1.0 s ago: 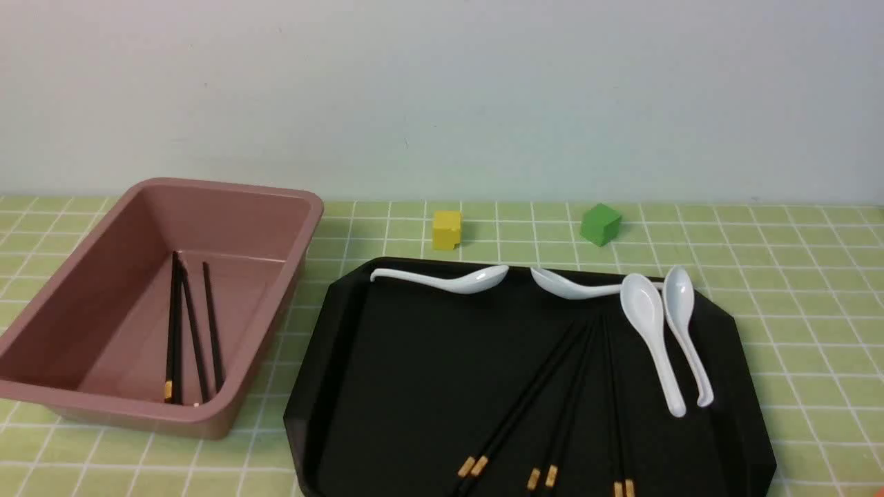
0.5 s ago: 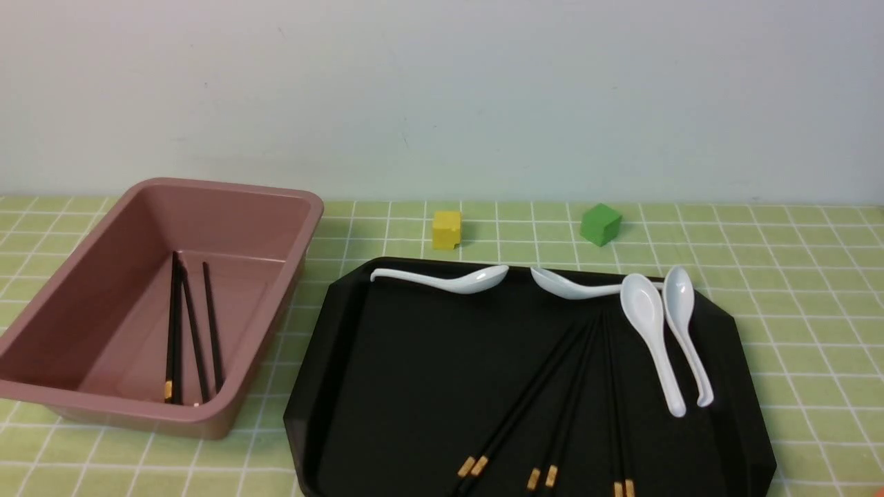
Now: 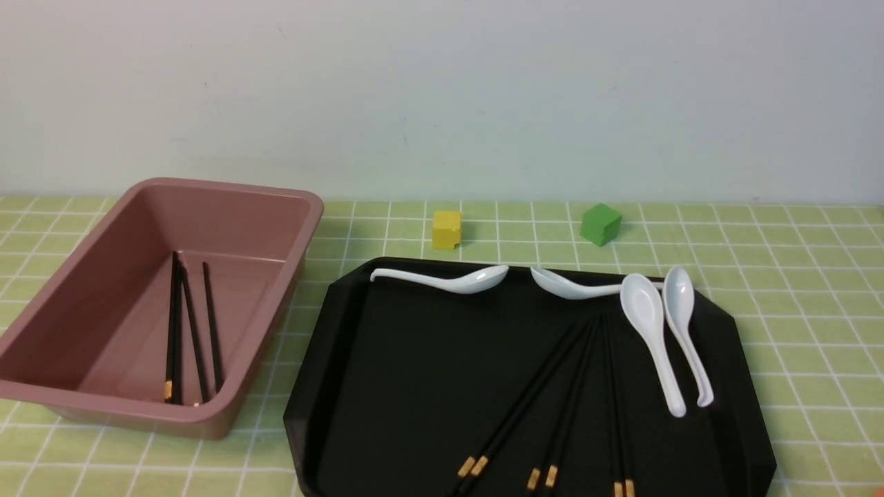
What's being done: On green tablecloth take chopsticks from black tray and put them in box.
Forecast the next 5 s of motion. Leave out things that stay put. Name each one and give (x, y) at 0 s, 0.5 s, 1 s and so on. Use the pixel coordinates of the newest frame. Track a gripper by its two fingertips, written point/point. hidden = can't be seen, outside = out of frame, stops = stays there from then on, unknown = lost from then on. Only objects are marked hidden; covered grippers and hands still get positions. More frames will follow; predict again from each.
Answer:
pair of black chopsticks with gold bands: (517, 407) (517, 407) (517, 407) (517, 407) (517, 407) (517, 407) (517, 407) (515, 401) (460, 339) (247, 204) (192, 269)
robot's left gripper: outside outside outside (162, 281)/(171, 261) (363, 494)/(380, 491) (433, 430)/(477, 447) (477, 442)/(519, 465) (480, 452)/(506, 467) (468, 370)/(484, 375) (196, 260)/(214, 257) (152, 318)/(169, 315)

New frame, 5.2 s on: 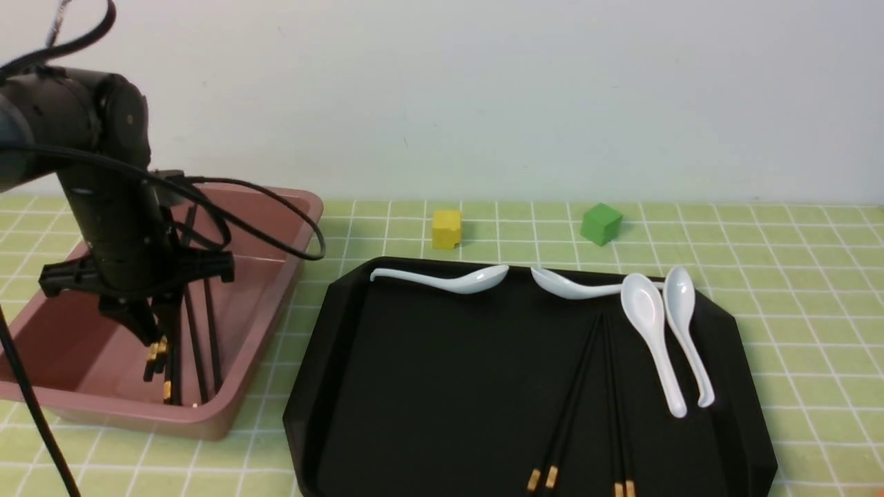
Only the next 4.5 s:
pair of black chopsticks with gold bands: (170, 295) (169, 331) (164, 331) stops
robot's left gripper: (158, 338)/(178, 336) (163, 329)/(179, 327) (133, 402)/(133, 402) (73, 394)/(73, 394) (38, 394)/(38, 394) (38, 394)/(38, 394) (18, 419)/(19, 419) outside outside outside

